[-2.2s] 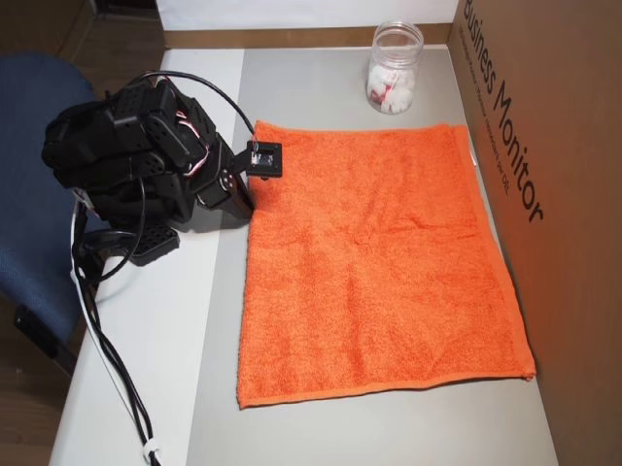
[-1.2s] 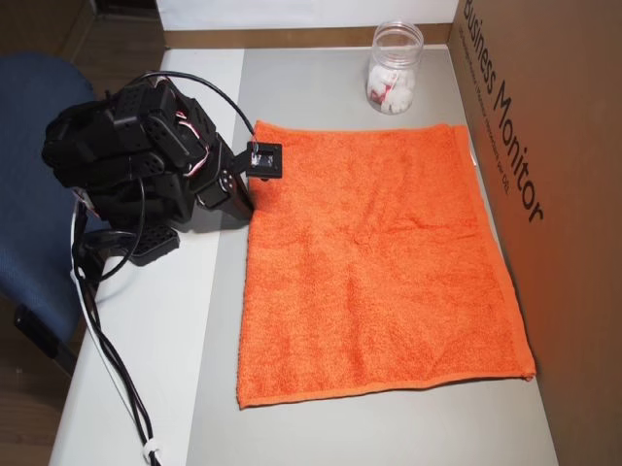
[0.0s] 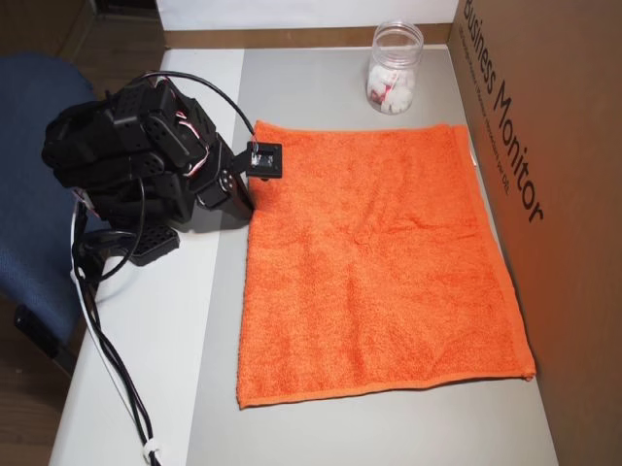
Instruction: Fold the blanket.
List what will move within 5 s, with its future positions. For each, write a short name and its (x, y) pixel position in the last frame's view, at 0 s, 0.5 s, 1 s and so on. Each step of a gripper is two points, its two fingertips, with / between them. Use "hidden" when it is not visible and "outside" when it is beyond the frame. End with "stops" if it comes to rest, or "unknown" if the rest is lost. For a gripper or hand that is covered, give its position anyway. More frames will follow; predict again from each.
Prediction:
black gripper: (252, 213)/(247, 217) (252, 211)/(247, 216) (250, 174)/(246, 178) (249, 138)/(245, 141) (250, 110)/(243, 110) (258, 117)/(238, 114) (262, 122)/(238, 119) (268, 123)/(244, 122) (267, 133)/(243, 132) (268, 143)/(245, 141) (268, 147)/(248, 144)

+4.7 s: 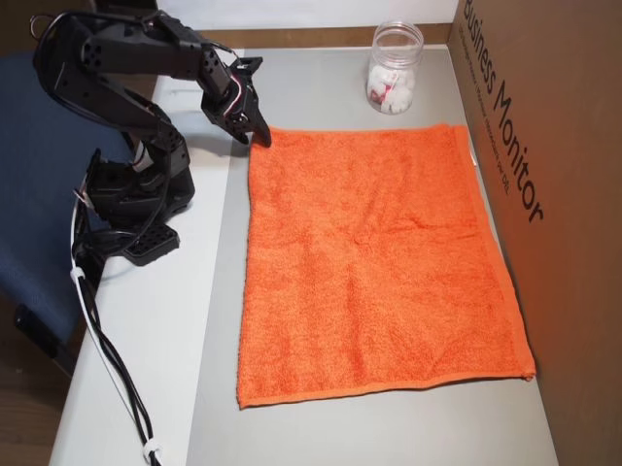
orange towel: (369, 263) (369, 263) (369, 263) (369, 263) (368, 263) (365, 260) (354, 251) (339, 237) (336, 232) (341, 233) (350, 236)
black gripper: (269, 147)/(247, 144) (266, 147)/(249, 144) (264, 147)/(251, 144) (260, 148)/(252, 144) (259, 143)/(251, 140) (253, 132)/(246, 129) (245, 107)/(239, 106) (239, 74)/(234, 75) (252, 59)/(247, 61) (291, 47)/(286, 50) (337, 50)/(332, 54)

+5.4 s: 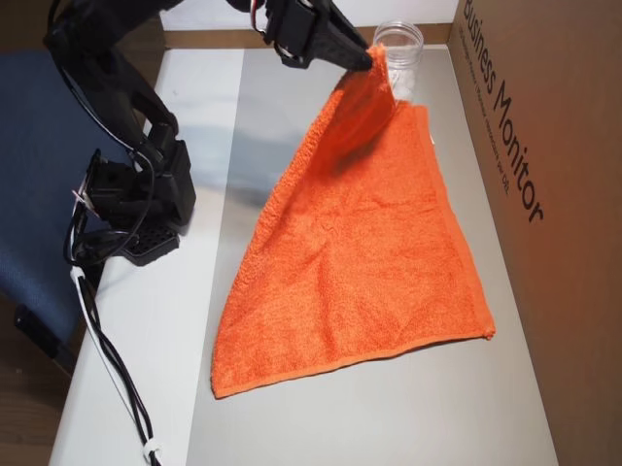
orange towel: (359, 240) (368, 255) (374, 266) (376, 272) (376, 277) stops
black gripper: (371, 63)/(366, 68) (423, 119)/(417, 127) (456, 199)/(450, 207) (482, 252)/(476, 261) (481, 306)/(476, 316) (467, 329)/(470, 346) (462, 323)/(462, 348) (461, 312)/(455, 345) (459, 300)/(448, 342) (406, 282)/(388, 322) (339, 262)/(316, 298)

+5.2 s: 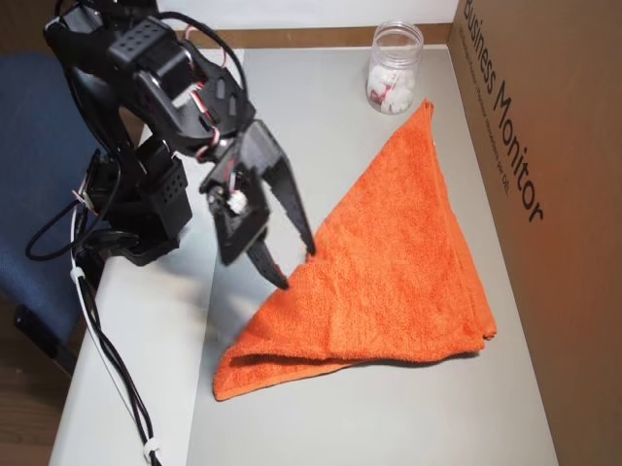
black gripper: (313, 254)/(288, 288) (287, 282)/(264, 305) (262, 311)/(240, 322) (242, 334)/(221, 338) (245, 338)/(224, 349) (249, 341)/(227, 354) (255, 349)/(227, 368) (256, 359)/(227, 375) (258, 368)/(227, 382) (261, 380)/(229, 392) (257, 377)/(233, 384)

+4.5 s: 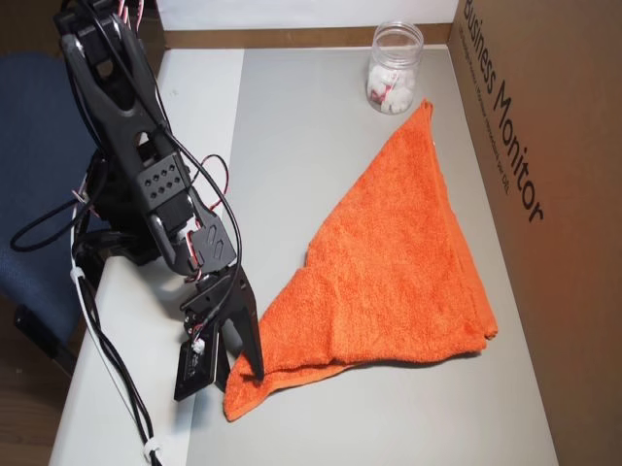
orange towel: (377, 284) (376, 286) (367, 286) (365, 286) (365, 286) (385, 269) (356, 310) stops
black gripper: (261, 380)/(229, 392) (257, 377)/(233, 384) (235, 367)/(215, 368) (238, 369)/(215, 363) (246, 341)/(221, 340) (305, 218)/(294, 232) (335, 161)/(328, 175) (316, 247)/(303, 271) (269, 306)/(251, 320) (254, 328)/(236, 336) (238, 349)/(220, 353)

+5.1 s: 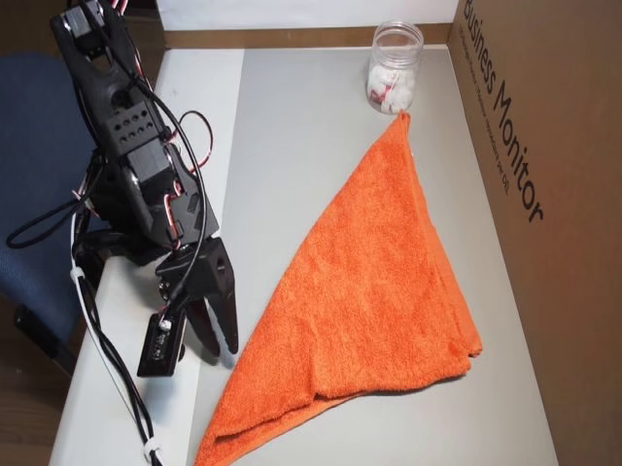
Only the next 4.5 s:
orange towel: (356, 310) (356, 310) (356, 310) (356, 310) (356, 310) (356, 310) (356, 310) (356, 310) (357, 308) (375, 292)
black gripper: (235, 353)/(217, 356) (243, 377)/(217, 383) (231, 406)/(207, 405) (236, 421)/(213, 419) (229, 435)/(204, 431) (226, 447)/(203, 441) (241, 440)/(212, 433) (243, 436)/(221, 425) (253, 417)/(233, 407) (304, 340)/(282, 341)

